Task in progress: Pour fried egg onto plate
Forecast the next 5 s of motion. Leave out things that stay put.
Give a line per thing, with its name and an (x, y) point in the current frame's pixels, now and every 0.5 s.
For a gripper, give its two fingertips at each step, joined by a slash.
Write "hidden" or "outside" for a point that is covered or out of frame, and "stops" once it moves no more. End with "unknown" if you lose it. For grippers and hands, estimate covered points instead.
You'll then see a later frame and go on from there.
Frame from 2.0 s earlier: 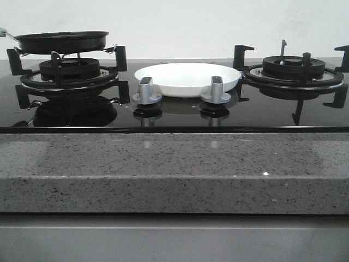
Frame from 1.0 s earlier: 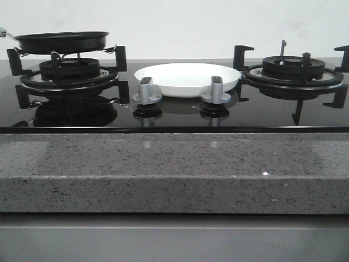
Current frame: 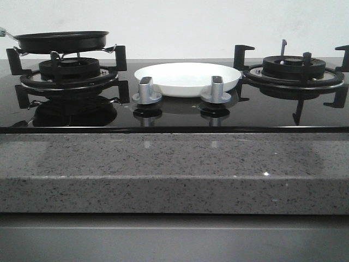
white plate: (188, 80) (188, 80) (188, 80) (188, 80) (188, 80) (188, 80) (188, 80) (183, 67) (176, 45) (176, 29) (188, 65)
robot's right gripper: outside outside outside outside outside (251, 36)/(268, 36) (224, 72)/(239, 73) (228, 77)/(232, 78) (221, 48)/(223, 48) (225, 17)/(227, 18) (238, 46)/(240, 46)

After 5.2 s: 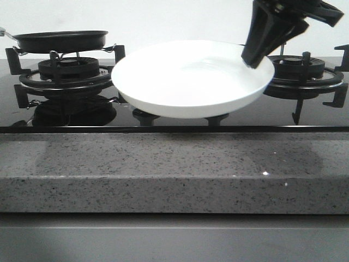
black frying pan: (60, 42) (60, 42) (60, 42) (60, 42) (60, 42) (60, 42) (60, 42) (62, 39) (58, 17) hidden hidden
robot's left gripper: outside outside outside outside outside outside outside/(3, 4) outside outside outside outside

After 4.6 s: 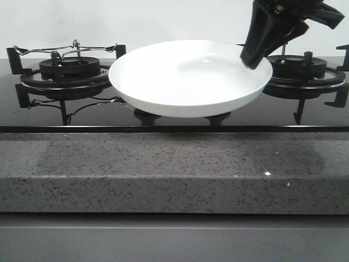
black frying pan: hidden hidden (142, 2) (157, 5) (166, 4) (162, 2) hidden hidden (67, 11) (62, 30) (60, 38)
fried egg: hidden hidden (140, 6) (152, 9) (171, 49) (176, 80) (173, 82) stops

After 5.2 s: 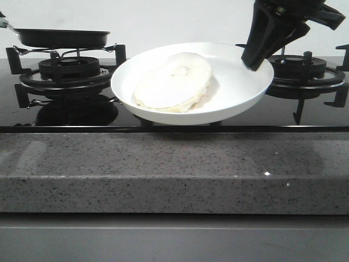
white plate: (192, 83) (192, 83) (192, 83) (192, 83) (192, 83) (192, 83) (192, 83) (192, 83) (191, 82) (180, 51) (184, 73)
fried egg: (173, 82) (173, 82) (173, 82) (173, 82) (173, 82) (173, 82) (173, 82) (173, 82) (173, 82) (166, 50) (172, 72)
robot's left gripper: outside outside outside/(2, 16) outside outside outside outside outside stops
robot's right gripper: (250, 66)/(252, 66) (250, 66)/(252, 66) (250, 66)/(252, 66) (250, 66)/(252, 66) (250, 66)/(252, 66) (250, 66)/(252, 66) (250, 66)/(252, 66) (250, 66)/(252, 66) (250, 66)/(252, 66) (232, 43)/(234, 43) (229, 65)/(230, 65)

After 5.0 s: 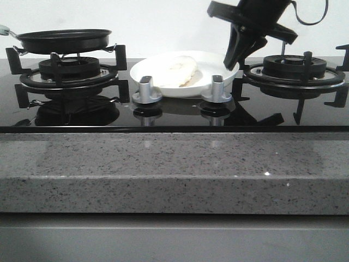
robot's right gripper: (229, 66)/(230, 66) (230, 75)/(233, 76) (240, 53)/(250, 55) (259, 21)/(259, 21) outside outside outside outside stops

